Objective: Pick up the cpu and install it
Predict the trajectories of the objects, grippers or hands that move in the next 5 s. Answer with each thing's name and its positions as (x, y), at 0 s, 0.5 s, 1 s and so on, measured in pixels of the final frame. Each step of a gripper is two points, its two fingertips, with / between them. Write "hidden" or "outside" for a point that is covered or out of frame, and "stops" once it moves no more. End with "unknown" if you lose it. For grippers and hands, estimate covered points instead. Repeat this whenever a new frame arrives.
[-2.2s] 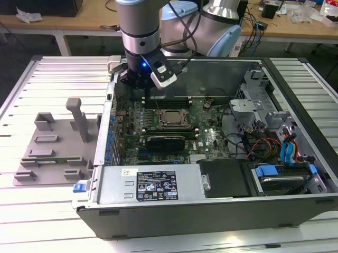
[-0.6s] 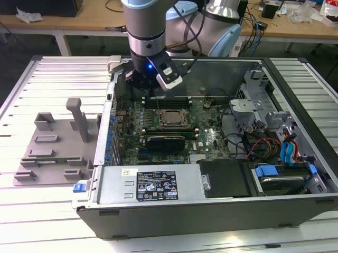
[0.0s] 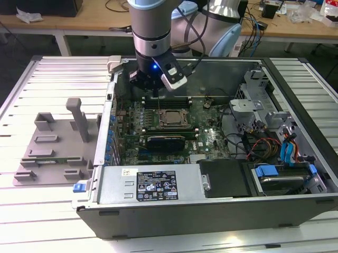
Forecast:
metal CPU socket lever: (159, 103) (167, 104) (170, 105) stops
gripper: (156, 96)/(156, 96) (162, 97)/(162, 97) (163, 97)/(162, 97) (164, 98)/(164, 98) (166, 99)/(166, 99) (167, 99)/(167, 99) (169, 100)/(168, 100) (169, 100)/(168, 100) stops

